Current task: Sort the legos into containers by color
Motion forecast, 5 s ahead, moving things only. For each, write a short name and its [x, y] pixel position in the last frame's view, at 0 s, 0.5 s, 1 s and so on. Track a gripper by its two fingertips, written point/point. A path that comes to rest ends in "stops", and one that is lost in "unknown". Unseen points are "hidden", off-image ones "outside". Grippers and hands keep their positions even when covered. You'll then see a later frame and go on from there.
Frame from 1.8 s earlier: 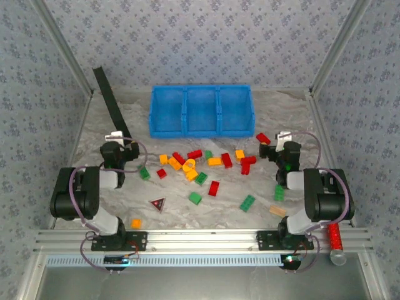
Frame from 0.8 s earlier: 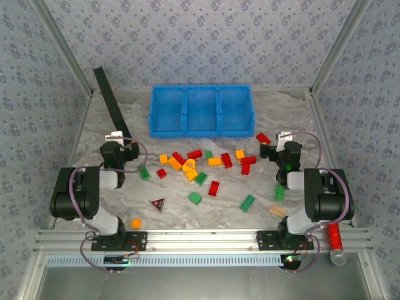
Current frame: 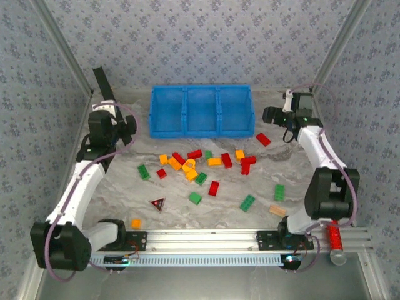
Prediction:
red rectangular brick: [263, 139] [263, 139] [263, 139] [264, 141] [265, 143] hidden hidden [229, 124] stops
robot's left gripper: [105, 121]/[130, 117] [109, 138]/[133, 135] [103, 139]/[129, 136] [104, 142]/[130, 139] [125, 168]/[148, 165] [163, 190]/[184, 194] [178, 189]/[197, 198] [185, 190]/[200, 199] [188, 194]/[201, 201] [193, 196]/[201, 201] [204, 161]/[213, 165]
robot's right gripper: [268, 114]/[287, 117] [261, 130]/[278, 128] [257, 143]/[272, 138] [261, 144]/[268, 141] [260, 149]/[265, 147] [243, 134]/[249, 132] [229, 121]/[235, 119] [227, 122]/[234, 121] [227, 124]/[236, 121] [234, 134]/[245, 132] [245, 167]/[260, 168]

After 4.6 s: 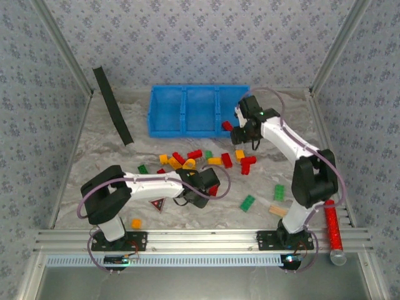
robot's left gripper: [195, 195]/[202, 200] [203, 148]/[212, 153] [200, 124]/[208, 127] [197, 125]/[205, 128] [195, 124]/[208, 128] [170, 130]/[185, 134] [151, 151]/[166, 152] [154, 156]/[168, 156] [153, 162]/[167, 161] stops
robot's right gripper: [236, 139]/[248, 137] [245, 173]/[260, 176] [242, 197]/[258, 204] [243, 201]/[257, 209] [245, 204]/[255, 209] [248, 205]/[254, 208] [243, 187]/[249, 188] [232, 138]/[239, 137] [214, 109]/[220, 106] [200, 114]/[205, 111] [197, 123]/[204, 119]

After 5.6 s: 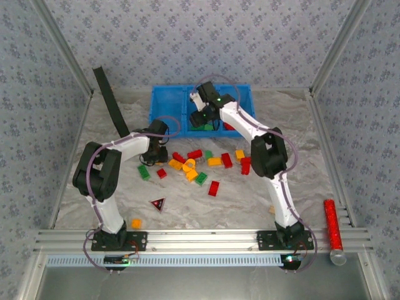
small yellow square brick: [159, 161] [159, 161] hidden hidden [169, 121] stops
red rectangular brick: [214, 188] [214, 188] [214, 188] [214, 188] [214, 188] [216, 188] [217, 187] hidden hidden [236, 121] [238, 120]
robot's left gripper: [156, 161]/[163, 160] [156, 160]/[161, 159] [161, 124]/[167, 123] [168, 120]/[173, 120] [165, 121]/[175, 121] [163, 118]/[174, 118] [153, 119]/[166, 118] [132, 175]/[146, 172] [127, 211]/[142, 206] [135, 221]/[151, 216] [131, 223]/[147, 218]
robot's right gripper: [195, 122]/[204, 117] [204, 131]/[216, 125] [224, 166]/[239, 168] [216, 177]/[232, 181] [211, 186]/[226, 189] [211, 190]/[221, 191] [218, 186]/[225, 187] [235, 144]/[241, 144] [235, 113]/[241, 114] [230, 115]/[238, 115] [227, 115]/[238, 115]

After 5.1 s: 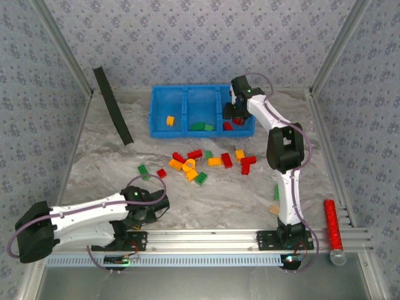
small yellow square brick: [136, 223] hidden hidden hidden hidden hidden hidden hidden [168, 114] stops
robot's left gripper: [131, 223]/[147, 219] [131, 228]/[145, 223] [137, 225]/[147, 222] [143, 215]/[151, 214] [161, 161]/[167, 160] [163, 119]/[169, 119] [164, 114]/[170, 114] [163, 116]/[173, 115] [163, 113]/[174, 112] [149, 106]/[164, 105] [153, 159]/[168, 159]
robot's right gripper: [227, 116]/[238, 116] [232, 115]/[242, 115] [233, 116]/[243, 117] [237, 123]/[247, 123] [246, 147]/[258, 147] [258, 164]/[274, 166] [271, 180]/[288, 189] [273, 191]/[288, 199] [274, 193]/[280, 196] [275, 186]/[281, 190] [271, 129]/[278, 131]

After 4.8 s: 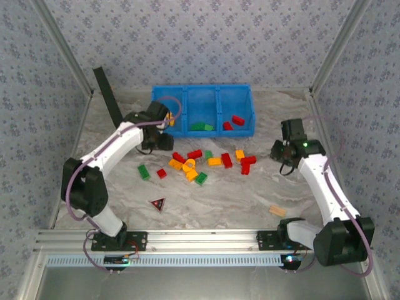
long yellow brick: [176, 164] [176, 164] [176, 164] [176, 164] [176, 164] [175, 164] [174, 165] [171, 168] [166, 158] [168, 125] hidden
robot's left gripper: [153, 146]/[168, 147] [154, 168]/[168, 167] [153, 174]/[168, 172] [154, 174]/[169, 172] [165, 163]/[180, 162] [171, 162]/[185, 161] [171, 166]/[183, 163] [170, 168]/[180, 166] [163, 161]/[173, 159] [162, 127]/[169, 124] [174, 136]/[185, 135]
robot's right gripper: [276, 154]/[282, 157] [243, 104]/[250, 104] [205, 102]/[211, 101] [199, 119]/[205, 118] [196, 122]/[207, 119] [197, 120]/[208, 117] [199, 116]/[210, 112] [202, 114]/[213, 111] [206, 127]/[218, 123] [189, 164]/[200, 156] [194, 162]/[206, 154]

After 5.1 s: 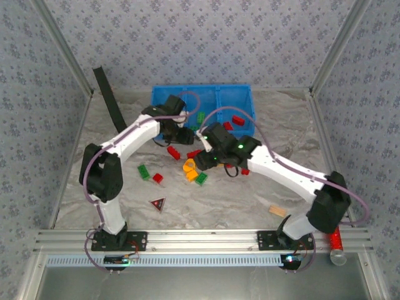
rounded yellow brick: [189, 165] [189, 166] [188, 167] [187, 166] [171, 122] [171, 119] [170, 122] [172, 126] stops
robot's left gripper: [178, 141]/[190, 142] [181, 163]/[194, 167] [183, 166]/[194, 170] [184, 165]/[191, 167] [169, 121]/[178, 121] [169, 114]/[177, 114] [165, 120]/[176, 119] [164, 113]/[178, 112] [160, 103]/[174, 102] [132, 129]/[148, 125] [123, 165]/[140, 159]
robot's right gripper: [199, 160]/[211, 153] [222, 158]/[236, 153] [223, 158]/[237, 154] [219, 162]/[233, 156] [197, 175]/[210, 166] [166, 168]/[178, 157] [157, 177]/[167, 164] [155, 183]/[165, 171] [157, 180]/[164, 171] [162, 177]/[166, 172] [193, 161]/[198, 157]

